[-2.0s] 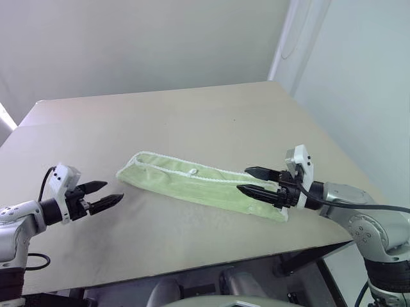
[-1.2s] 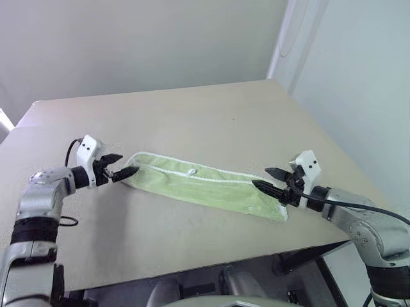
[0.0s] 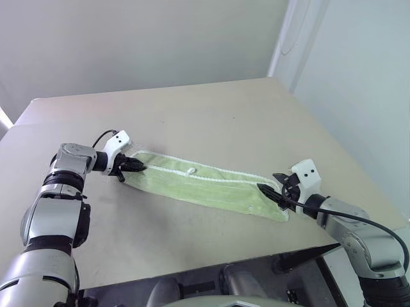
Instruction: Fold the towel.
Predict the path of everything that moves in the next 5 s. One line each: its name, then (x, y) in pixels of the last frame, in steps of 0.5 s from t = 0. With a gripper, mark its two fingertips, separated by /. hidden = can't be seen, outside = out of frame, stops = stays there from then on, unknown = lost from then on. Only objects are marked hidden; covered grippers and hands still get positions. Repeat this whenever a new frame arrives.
light green towel: (200, 185) (200, 185) (200, 185) (201, 184) (200, 183) (197, 182) (197, 182) (204, 180) (201, 124) (190, 145) (178, 174)
left gripper: (144, 164)/(147, 168) (132, 165)/(134, 168) (136, 160)/(142, 170) (146, 162)/(152, 175) (140, 163)/(143, 170) (136, 168)/(138, 171) (139, 169)/(140, 171) (139, 159)/(140, 161) (136, 106)/(137, 109) (115, 145)/(115, 147) (103, 183)/(104, 184)
right gripper: (272, 174)/(256, 184) (270, 178)/(255, 187) (269, 178)/(254, 188) (272, 180)/(257, 189) (272, 180)/(258, 189) (265, 174)/(250, 184) (259, 180)/(249, 186) (267, 166)/(265, 168) (274, 89)/(273, 92) (263, 121)/(259, 126) (261, 164)/(258, 169)

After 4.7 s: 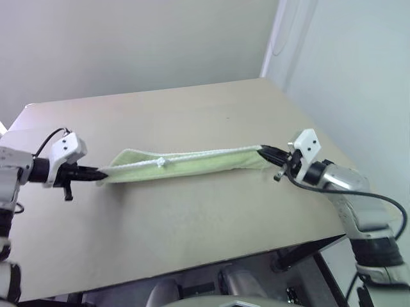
light green towel: (181, 164) (177, 180) (175, 190) (179, 187) (183, 182) (184, 182) (184, 182) (182, 182) (178, 182) (188, 184) (195, 186)
left gripper: (107, 175)/(108, 176) (100, 188)/(101, 189) (99, 190)/(100, 191) (102, 179)/(106, 182) (100, 172)/(111, 183) (116, 171)/(126, 185) (132, 169)/(141, 186) (137, 167)/(147, 184) (136, 165)/(147, 181) (132, 160)/(144, 176) (129, 159)/(142, 174)
right gripper: (260, 145)/(257, 150) (261, 176)/(258, 181) (257, 184)/(254, 189) (252, 168)/(250, 173) (258, 167)/(251, 175) (254, 186)/(248, 186) (250, 204)/(245, 198) (251, 206)/(245, 192) (252, 198)/(245, 182) (263, 191)/(261, 188) (273, 183)/(271, 181)

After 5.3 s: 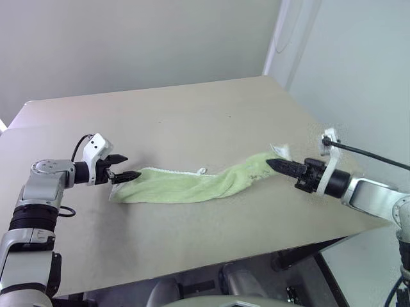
light green towel: (195, 181) (185, 183) (175, 185) (171, 186) (171, 187) (172, 187) (173, 187) (174, 186) (173, 185) (173, 184) (185, 183)
left gripper: (128, 158)/(142, 173) (129, 157)/(142, 172) (129, 156)/(143, 171) (125, 161)/(138, 173) (115, 176)/(128, 181) (122, 191)/(126, 193) (124, 187)/(127, 189) (126, 184)/(128, 186) (125, 176)/(127, 178) (125, 169)/(126, 170) (163, 159)/(164, 160)
right gripper: (268, 162)/(265, 161) (234, 173)/(229, 177) (200, 184)/(193, 194) (188, 178)/(175, 194) (192, 168)/(178, 185) (196, 163)/(183, 179) (208, 165)/(197, 185) (222, 163)/(210, 185) (226, 167)/(215, 191) (230, 172)/(219, 196) (233, 176)/(224, 201)

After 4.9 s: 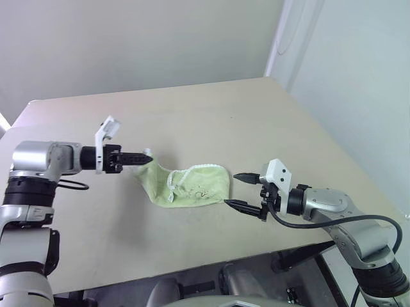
light green towel: (183, 184) (195, 181) (196, 184) (196, 183) (194, 180) (198, 182) (204, 184) (206, 184) (204, 183) stops
left gripper: (152, 158)/(154, 159) (206, 162)/(207, 164) (220, 178)/(221, 181) (220, 170)/(226, 181) (202, 143)/(210, 158) (212, 153)/(219, 170) (229, 172)/(235, 191) (230, 171)/(233, 193) (214, 160)/(218, 179) (197, 149)/(203, 165) (202, 153)/(205, 162)
right gripper: (233, 176)/(224, 201) (237, 177)/(225, 200) (244, 178)/(230, 198) (246, 177)/(232, 197) (243, 178)/(229, 198) (242, 179)/(229, 200) (244, 181)/(231, 202) stops

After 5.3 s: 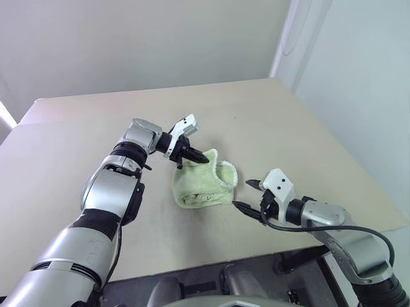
light green towel: (204, 181) (209, 184) (208, 185) (208, 184) (208, 185) (206, 189) (206, 189) (205, 189) (205, 189) (205, 189) (205, 183)
left gripper: (208, 159)/(209, 162) (221, 162)/(224, 171) (222, 154)/(226, 170) (211, 150)/(215, 169) (197, 158)/(201, 179) (198, 177)/(201, 201) (189, 166)/(191, 191) (169, 156)/(172, 183) (163, 173)/(166, 201) (156, 190)/(159, 220) (155, 191)/(157, 220)
right gripper: (245, 182)/(232, 202) (246, 181)/(232, 201) (249, 177)/(235, 197) (237, 166)/(223, 184) (218, 160)/(204, 177) (217, 180)/(205, 199) (214, 180)/(205, 203) (211, 183)/(208, 209) (210, 187)/(209, 208) (209, 191)/(211, 207) (215, 185)/(213, 193)

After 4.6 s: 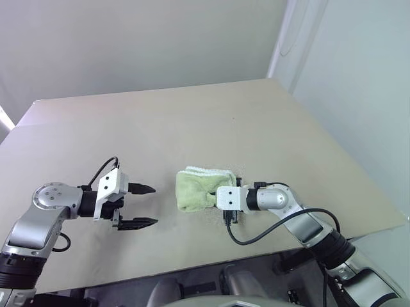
light green towel: (206, 189) (204, 182) (236, 169) (253, 166) (249, 173) stops
left gripper: (156, 191)/(158, 221) (154, 191)/(157, 220) (154, 187)/(157, 216) (154, 185)/(157, 214) (153, 185)/(156, 214) (153, 179)/(157, 208) (153, 173)/(158, 201) (150, 169)/(156, 195) (153, 165)/(162, 188) (164, 164)/(174, 185) (165, 167)/(175, 189)
right gripper: (210, 193)/(213, 203) (217, 184)/(213, 190) (247, 168)/(242, 174) (261, 166)/(255, 174) (256, 164)/(246, 180) (253, 155)/(236, 169) (250, 158)/(232, 170) (247, 157)/(232, 173) (242, 158)/(229, 177) (238, 160)/(227, 179) (237, 163)/(226, 182)

